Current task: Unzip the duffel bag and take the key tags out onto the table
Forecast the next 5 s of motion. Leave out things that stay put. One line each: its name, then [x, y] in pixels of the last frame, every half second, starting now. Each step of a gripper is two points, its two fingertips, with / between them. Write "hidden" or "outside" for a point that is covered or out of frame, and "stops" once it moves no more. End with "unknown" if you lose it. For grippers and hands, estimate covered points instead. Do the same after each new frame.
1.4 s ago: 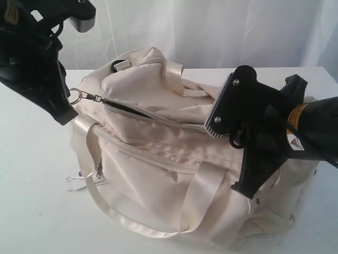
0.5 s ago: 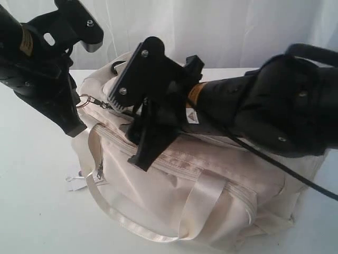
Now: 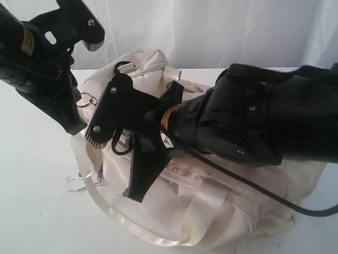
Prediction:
cream duffel bag: [193, 153] [194, 158] [195, 163] [195, 165] stops
robot's left gripper: [74, 94]/[76, 96] [55, 92]/[57, 94] [75, 88]/[77, 90] [103, 69]/[104, 71] [94, 77]/[95, 78] [96, 83]/[98, 85] [97, 74]/[98, 76] [84, 83]/[85, 85] [82, 85]/[95, 109] [100, 96]/[111, 119] [115, 101]/[118, 108]
robot's right gripper: [130, 147]/[131, 144] [142, 170]/[143, 166] [167, 188]/[167, 184] [169, 190]/[170, 187] [169, 189]/[172, 180] [101, 155]/[124, 120] [110, 141]/[112, 139] [113, 143]/[115, 141] [112, 137]/[115, 135] stops

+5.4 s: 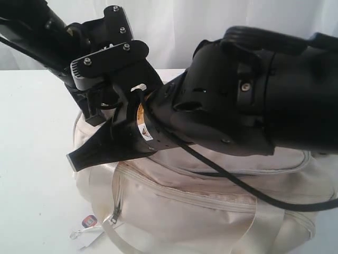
robot's left gripper: [118, 99]/[119, 102] [122, 86]/[123, 89] [131, 82]/[132, 85] [130, 72]/[132, 74] [134, 57]/[139, 61] [44, 27]/[46, 29] outside [6, 93]/[8, 95] [12, 97]/[15, 99] stops
robot's right gripper: [114, 139]/[117, 137] [110, 143]/[113, 141] [106, 148]/[108, 147] [105, 148]/[108, 147] [106, 148]/[108, 147] [103, 148]/[107, 145] [168, 156]/[191, 118] [212, 184]/[226, 135] [211, 186]/[222, 139] [213, 172]/[218, 142] [218, 145]/[218, 143]

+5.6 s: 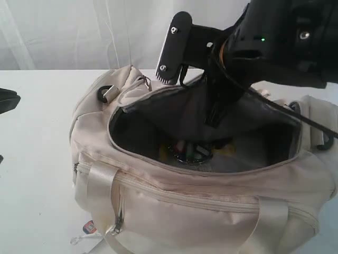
robot's left gripper: [12, 97]/[15, 99] [14, 95]/[16, 97] [14, 96]/[16, 97] [15, 96]/[18, 98] [15, 96]/[18, 98] [15, 96]/[18, 98] [16, 96]/[18, 98] [16, 96]/[18, 98] [16, 96]/[18, 98] [18, 97]/[21, 99] [81, 87]/[83, 88]
robot's right gripper: [215, 77]/[215, 76] [224, 47]/[225, 47] [247, 91]/[266, 78] [256, 25]/[287, 9] [215, 67]/[216, 67] [186, 105]/[186, 105] [180, 58]/[180, 58] [183, 13]/[183, 13] outside outside outside

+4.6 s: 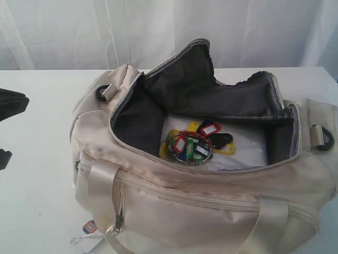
ring of colourful key tags: [196, 144] [196, 144] [196, 144] [196, 145] [197, 133] [198, 114] [164, 77] [103, 55] [34, 90] [28, 154] [24, 192]
robot's left gripper: [23, 100]/[25, 102] [103, 78]/[104, 79] [196, 109]/[198, 110] [199, 137]/[227, 169] [203, 137]/[220, 153] [195, 59]/[215, 76] [165, 4]/[186, 26] outside [21, 41]/[24, 43] [27, 114]/[29, 115] outside/[1, 162]

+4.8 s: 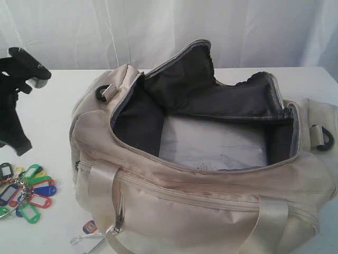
cream duffel bag: [202, 160] [202, 160] [202, 160] [208, 159] [218, 159] stops
ring of colourful key tags: [24, 192] [24, 192] [26, 192] [42, 193] [54, 196] [56, 196] [57, 194] [57, 192] stops
robot's left gripper: [3, 140]/[5, 141] [6, 186]/[14, 190] [11, 195]/[40, 206] [53, 188]/[60, 190] [83, 186]/[89, 189] [72, 177]/[95, 191] [34, 129]/[40, 132] outside outside outside outside

